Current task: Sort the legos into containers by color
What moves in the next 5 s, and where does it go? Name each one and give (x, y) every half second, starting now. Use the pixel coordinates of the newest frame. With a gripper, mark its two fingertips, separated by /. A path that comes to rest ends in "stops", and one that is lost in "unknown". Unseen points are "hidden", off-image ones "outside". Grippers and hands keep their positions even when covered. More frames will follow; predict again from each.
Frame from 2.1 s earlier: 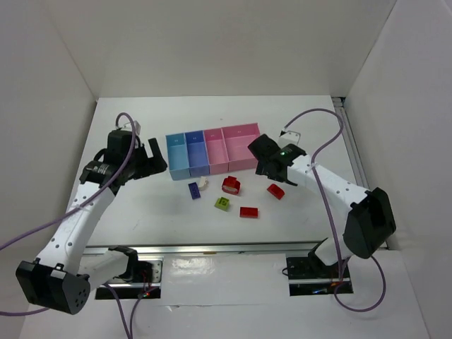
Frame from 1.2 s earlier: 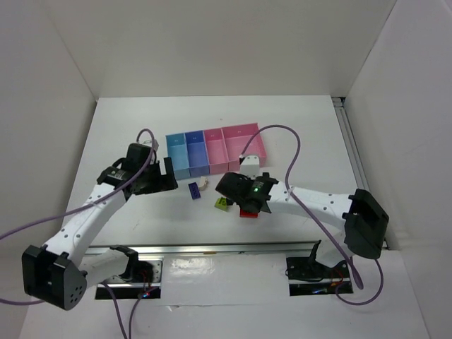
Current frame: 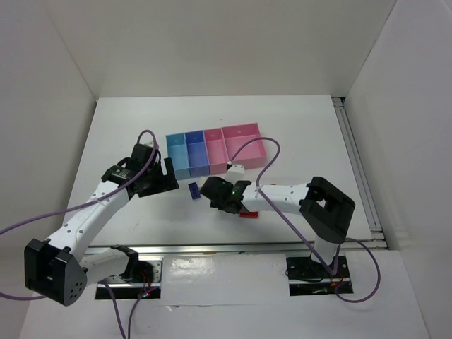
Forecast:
small lime green brick: hidden hidden (225, 177) (221, 181) (235, 170) (252, 167) (254, 172) (254, 171) (253, 157) (252, 145) (250, 139)
long lime green brick: hidden hidden (220, 180) (216, 183) (230, 172) (247, 169) (249, 174) (250, 174) hidden hidden hidden
robot's left gripper: (156, 191)/(177, 186) (160, 190)/(180, 186) (182, 174)/(196, 184) (192, 176)/(202, 191) (212, 153)/(223, 168) (234, 166)/(244, 185) (241, 171)/(250, 186) (245, 174)/(250, 181) (234, 164)/(239, 171) (220, 144)/(227, 146) (223, 140)/(239, 141)
robot's right gripper: (217, 201)/(231, 203) (217, 198)/(225, 199) (223, 175)/(230, 175) (214, 181)/(218, 182) (239, 161)/(244, 164) (251, 164)/(255, 167) (250, 170)/(253, 173) (250, 169)/(253, 172) (257, 161)/(259, 164) (249, 139)/(255, 143) (250, 132)/(268, 140)

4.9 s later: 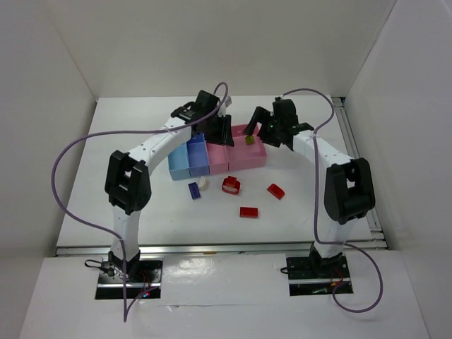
small red square brick: (232, 180) (232, 180) (232, 180) hidden hidden hidden hidden (251, 151) (243, 167) hidden hidden
red oval brick with flower print: (231, 186) (231, 186) (231, 186) (231, 186) (230, 185) (232, 184) (235, 183) (247, 156) (238, 172) (239, 174) (220, 169)
flat red plate brick: (230, 191) (230, 191) (230, 191) (230, 191) (230, 190) (232, 189) (235, 188) (243, 160) (234, 176) hidden hidden
robot's left gripper: (224, 144)/(232, 145) (224, 137)/(243, 139) (191, 140)/(213, 141) (178, 155)/(201, 154) (176, 154)/(198, 153) (176, 154)/(198, 153) (177, 155)/(199, 155) (192, 166)/(210, 177) (222, 175)/(237, 193) (230, 168)/(244, 184) (236, 173)/(242, 180)
robot's right gripper: (245, 132)/(263, 140) (277, 141)/(297, 150) (237, 192)/(259, 191) (219, 181)/(237, 183) (223, 179)/(233, 180) (225, 179)/(236, 180) (230, 182)/(239, 183) (249, 154)/(256, 156) (241, 168)/(245, 170) (240, 171)/(244, 172) (243, 168)/(247, 170)

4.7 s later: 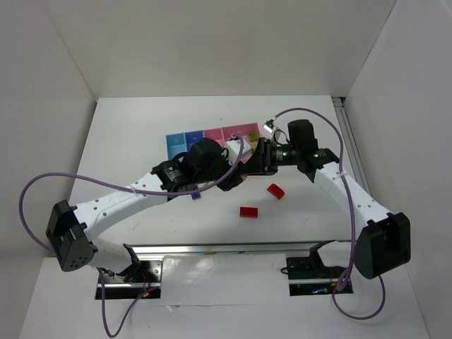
red oval brick with flower print: (239, 174) (208, 165) (177, 155) (168, 151) (179, 148) (190, 147) (196, 147) (190, 138) stops
flat red plate brick: hidden hidden (170, 159) (169, 157) (179, 155) (192, 153) (201, 153) (191, 147) stops
robot's left gripper: (236, 172)/(243, 180) (230, 175)/(236, 181) (173, 151)/(181, 151) (163, 150)/(170, 148) (173, 141)/(180, 140) (194, 146)/(197, 145) (197, 147)/(200, 146) (190, 139)/(192, 137) stops
robot's right gripper: (239, 171)/(244, 172) (250, 161)/(254, 163) (218, 147)/(225, 148) (209, 141)/(224, 141) (221, 152)/(237, 153) (205, 161)/(214, 156) (198, 157)/(203, 155) (198, 156)/(200, 155) (192, 153)/(193, 154) (190, 151)/(190, 151) (188, 150)/(188, 152)

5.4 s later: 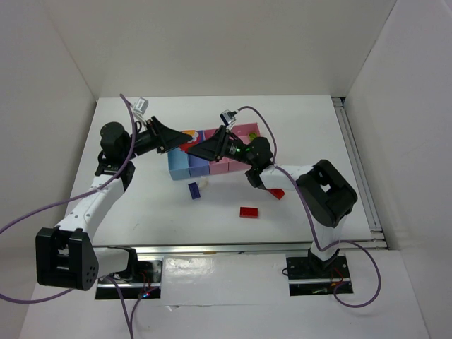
red oval brick with flower print: (190, 138) (190, 139) (181, 135) (165, 136) (160, 141) (176, 141) (197, 141) (215, 144) (217, 157) stops
flat red plate brick: (191, 147) (191, 152) (195, 152) (202, 146) hidden hidden (217, 144) stops
robot's left gripper: (190, 138)/(191, 137) (191, 141)/(193, 139) (185, 132)/(186, 130) (157, 127)/(163, 122) (157, 144)/(164, 139) (170, 146)/(176, 142) (200, 141)/(207, 138) (207, 137)/(223, 133) (209, 134)/(229, 131) (200, 129)/(217, 128) (193, 138)/(206, 137)
robot's right gripper: (187, 149)/(186, 151) (189, 152)/(188, 153) (194, 157)/(193, 157) (192, 134)/(200, 134) (207, 140)/(215, 140) (205, 134)/(224, 134) (230, 129)/(250, 132) (267, 144)/(287, 150) (270, 162)/(290, 167) (237, 209)/(259, 205) (240, 221)/(262, 215)

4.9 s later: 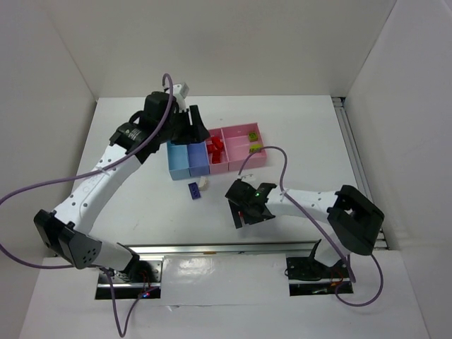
red rectangular brick: (249, 212) (250, 211) (253, 210) (250, 213) hidden hidden (220, 156) stops
dark blue brick: (194, 191) (194, 191) (194, 191) (194, 191) (194, 191) (194, 191) (194, 190) (194, 188) hidden (177, 156) (181, 157)
robot's left gripper: (193, 135)/(208, 134) (190, 158)/(201, 157) (193, 159)/(205, 158) (193, 160)/(204, 159) (178, 185)/(190, 184) (175, 193)/(194, 189) (185, 195)/(200, 192) (191, 190)/(197, 189) (184, 161)/(191, 160) (173, 158)/(180, 157) (169, 158)/(189, 155)
robot's right gripper: (242, 224)/(264, 218) (240, 209)/(261, 203) (240, 207)/(261, 205) (239, 218)/(255, 213) (225, 186)/(234, 183) (207, 151)/(225, 147) (233, 143)/(254, 142) (258, 156)/(279, 157) (269, 168)/(290, 171) (268, 179)/(290, 180) (266, 192)/(286, 193)

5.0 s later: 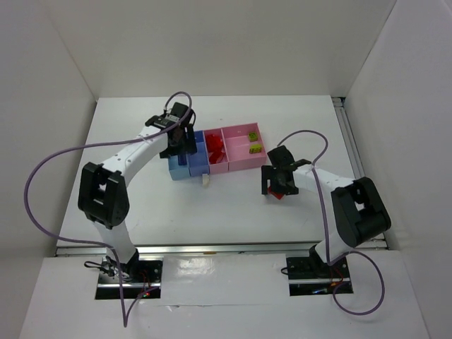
red rounded brick: (275, 191) (276, 191) (271, 186) (248, 161) (225, 146) (216, 148) stops
white curved brick: (206, 181) (206, 181) (206, 181) (206, 181) (206, 181) (206, 181) (206, 181) (206, 181) hidden hidden (199, 158)
robot's left gripper: (169, 156)/(190, 153) (167, 146)/(188, 142) (169, 147)/(190, 142) (169, 152)/(190, 148) (178, 179)/(198, 176) (183, 185)/(202, 182) (193, 187)/(209, 185) (203, 181)/(208, 180) (203, 169)/(207, 168) (195, 149)/(199, 148) (188, 147)/(207, 144)
robot's right gripper: (266, 193)/(286, 194) (268, 189)/(285, 190) (272, 190)/(280, 191) (240, 146)/(249, 146) (217, 142)/(225, 141) (206, 140)/(224, 138) (242, 126)/(262, 127) (250, 142)/(271, 143) (253, 144)/(274, 146) (256, 149)/(277, 151) (262, 146)/(286, 152)

